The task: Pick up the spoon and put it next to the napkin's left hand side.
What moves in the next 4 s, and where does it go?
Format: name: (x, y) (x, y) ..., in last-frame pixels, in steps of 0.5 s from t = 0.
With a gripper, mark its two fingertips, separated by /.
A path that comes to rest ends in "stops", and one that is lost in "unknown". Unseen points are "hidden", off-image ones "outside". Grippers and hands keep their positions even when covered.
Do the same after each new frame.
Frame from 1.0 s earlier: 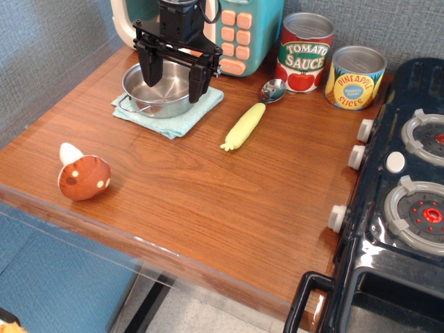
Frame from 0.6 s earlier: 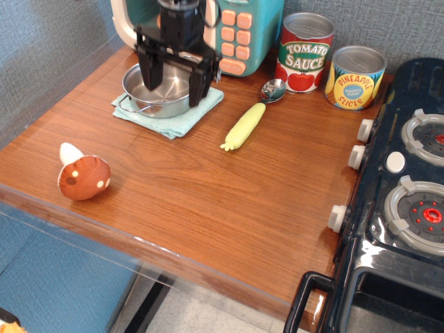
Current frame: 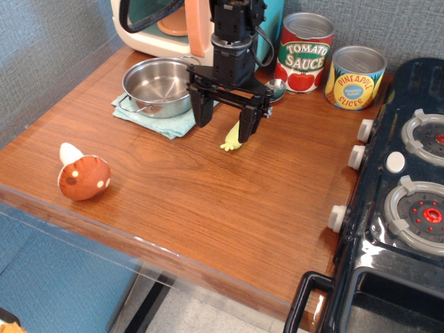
spoon with yellow-green handle: (253, 116) (253, 116) (250, 118) (226, 93) (137, 56) (78, 82) (78, 108) (65, 110) (62, 111)
black robot gripper: (202, 126)/(243, 142) (218, 138)/(250, 150) (222, 142)/(243, 151) (194, 121)/(216, 129) (103, 84)/(126, 92) (43, 104)/(60, 112) (44, 130)/(61, 137) (28, 132)/(58, 147) (7, 103)/(42, 121)

